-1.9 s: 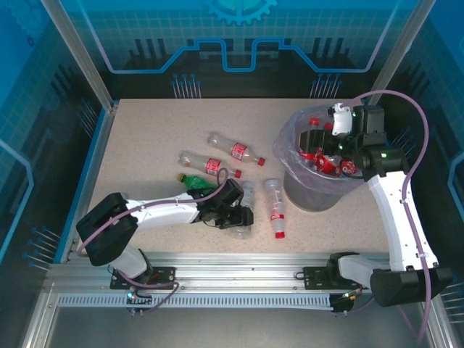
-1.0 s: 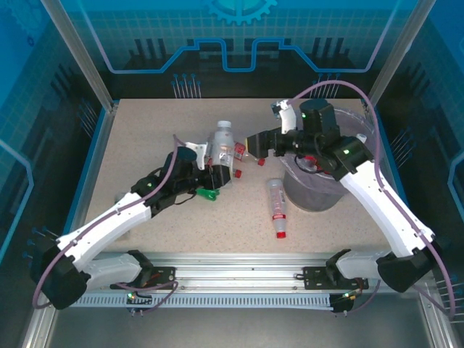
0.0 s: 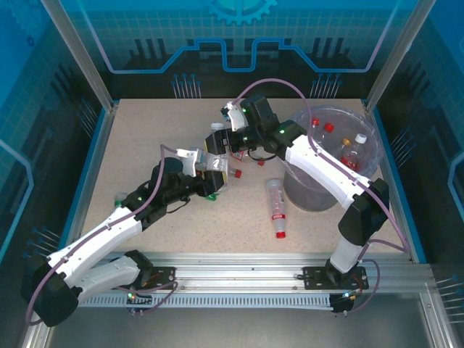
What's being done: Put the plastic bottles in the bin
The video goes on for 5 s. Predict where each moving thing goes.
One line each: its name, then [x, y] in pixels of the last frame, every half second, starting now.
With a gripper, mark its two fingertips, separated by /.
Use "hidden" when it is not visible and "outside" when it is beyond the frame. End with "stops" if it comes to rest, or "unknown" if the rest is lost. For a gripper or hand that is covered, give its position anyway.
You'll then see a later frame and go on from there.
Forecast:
clear bottle with white cap: [218, 159] [221, 141] [291, 111] [328, 110] [327, 130] [326, 151] [317, 148] [316, 151] stops
cola bottle with red cap: [310, 146] [310, 146] [310, 146] [309, 145] [307, 144] [306, 143] [299, 140] stops
robot's left gripper: [214, 174]/[224, 175] [209, 172]/[228, 174] [215, 173]/[233, 176] [243, 148]/[261, 151] [250, 150]/[269, 153] [227, 175]/[247, 175] [215, 179]/[237, 177] [211, 181]/[234, 179] [185, 191]/[206, 180] [186, 197]/[205, 183] [193, 196]/[207, 184]
robot's right gripper: [207, 146]/[221, 143] [208, 138]/[221, 135] [280, 78]/[296, 77] [345, 101]/[362, 104] [332, 138]/[349, 142] [317, 149]/[333, 152] [308, 145]/[324, 149] [310, 131]/[335, 135] [313, 131]/[340, 132] [312, 135]/[338, 134] [311, 137]/[337, 136]

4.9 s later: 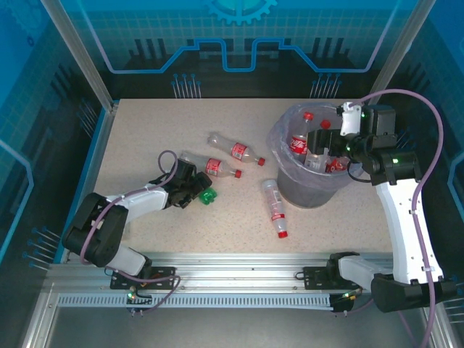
green bottle with yellow cap: [198, 189] [197, 187] [213, 173] [221, 168] [223, 165] [223, 161] [225, 133] [306, 120] [346, 125] [332, 144] [329, 150]
cola bottle with red cap: [300, 140] [300, 140] [300, 140] [300, 140] [300, 140] [300, 140] [300, 140] [300, 140] [300, 140] [295, 142] [295, 148]
robot's left gripper: [191, 197]/[207, 184] [195, 192]/[206, 184] [207, 179]/[218, 178] [219, 172]/[229, 176] [221, 167]/[230, 172] [220, 163]/[230, 169] [214, 164]/[229, 171] [226, 163]/[241, 163] [211, 178]/[229, 169] [200, 194]/[218, 183] [207, 191]/[225, 181]
robot's right gripper: [311, 137]/[337, 136] [310, 137]/[335, 137] [278, 144]/[301, 138] [231, 150]/[251, 143] [214, 154]/[230, 151] [215, 154]/[226, 153] [219, 128]/[230, 126] [308, 89]/[321, 90] [344, 116]/[359, 120] [323, 136]/[337, 139] [319, 136]/[336, 138]

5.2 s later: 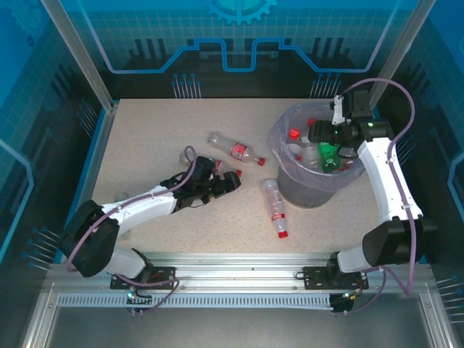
red-capped bottle with white and red label: [275, 207] [275, 207] [274, 207] [274, 207] [265, 195] [246, 173] [234, 167] [235, 167] [238, 162] [259, 137] [318, 90]
robot's left gripper: [218, 192]/[237, 183] [257, 214]/[277, 208] [267, 217]/[285, 212] [269, 216]/[281, 212] [261, 205]/[273, 203] [242, 179]/[253, 180] [233, 176]/[242, 178] [233, 174]/[241, 176] [236, 172]/[243, 174] [232, 171]/[245, 174] [227, 175]/[242, 176]
robot's right gripper: [313, 134]/[336, 137] [320, 123]/[345, 126] [320, 127]/[345, 129] [321, 137]/[345, 139] [303, 144]/[324, 144] [263, 148]/[282, 144] [229, 153]/[245, 148] [226, 149]/[240, 145] [232, 144]/[239, 143] [251, 115]/[258, 114] [336, 64]/[347, 65]

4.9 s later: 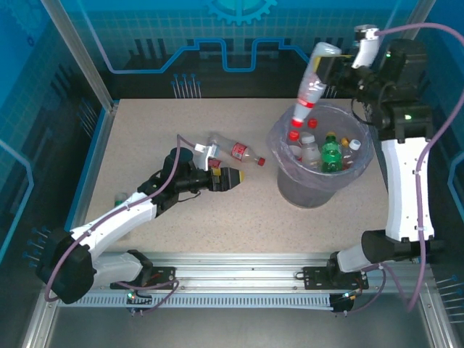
red-capped bottle with white and red label: [313, 82] [337, 124] [327, 145] [316, 150] [317, 152] [319, 158] [318, 165] [314, 172] stops
cola bottle with red cap: [296, 152] [296, 152] [296, 152] [297, 153] [299, 155] [299, 156] [301, 159] stops
robot's left gripper: [228, 174]/[243, 175] [223, 181]/[239, 179] [221, 183]/[238, 181] [219, 182]/[236, 180] [211, 180]/[228, 174] [202, 181]/[218, 169] [200, 177]/[216, 165] [198, 178]/[214, 165] [198, 174]/[213, 156] [205, 180]/[218, 161] [206, 180]/[215, 166]
robot's right gripper: [317, 61]/[327, 60] [343, 103]/[354, 103] [321, 126]/[330, 126] [306, 133]/[317, 132] [307, 131]/[325, 130] [315, 126]/[335, 124] [315, 157]/[327, 157] [313, 148]/[330, 147] [315, 146]/[334, 145] stops

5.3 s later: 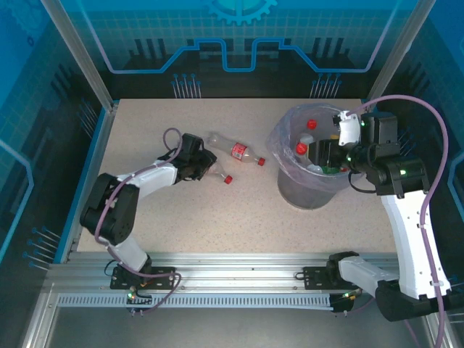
cola bottle with red cap: [206, 163] [211, 165] [217, 167] [223, 169] [229, 158] [249, 133] [313, 77] [320, 104] [312, 121] [303, 134] [304, 142]
robot's left gripper: [205, 169]/[213, 161] [194, 167]/[204, 163] [211, 173]/[218, 175] [224, 174]/[229, 177] [227, 175]/[232, 179] [223, 171]/[233, 181] [227, 166]/[239, 167] [265, 150]/[278, 148] [277, 147]/[289, 145] stops
robot's right gripper: [311, 148]/[329, 146] [266, 145]/[281, 139] [217, 146]/[231, 141] [214, 143]/[227, 140] [216, 142]/[224, 140] [241, 101]/[249, 99] [336, 49]/[350, 46] [329, 85]/[341, 85] [318, 100]/[329, 98] [299, 117]/[311, 113] [294, 128]/[306, 125]

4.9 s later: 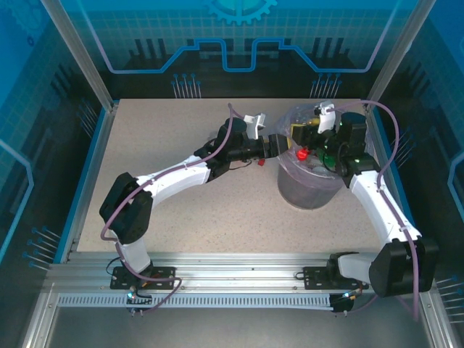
green bottle with yellow cap: [326, 155] [320, 153] [316, 153] stops
cola bottle with red cap: [302, 141] [312, 147] [318, 150] [318, 150] [322, 151] [323, 152] [323, 152] hidden hidden hidden hidden
cola bottle with red cap: [235, 149] [235, 149] [235, 149] [235, 149] [235, 149] [235, 149] [235, 149] [235, 149] [233, 152] [231, 155] [230, 157]
robot's left gripper: [278, 147]/[290, 144] [278, 147]/[290, 144] [278, 147]/[290, 144] [278, 147]/[290, 144] [277, 147]/[290, 144] [261, 145]/[280, 142] [217, 145]/[235, 131] [221, 158]/[237, 142] [233, 165]/[248, 148] [237, 166]/[246, 154] [229, 161]/[239, 152]
robot's right gripper: [293, 128]/[305, 125] [299, 120]/[316, 117] [303, 118]/[317, 116] [299, 140]/[310, 140] [304, 124]/[320, 123] [309, 126]/[326, 125] [312, 133]/[330, 131] [311, 144]/[329, 143] [312, 147]/[331, 146] [310, 153]/[328, 152] [305, 154]/[323, 152]

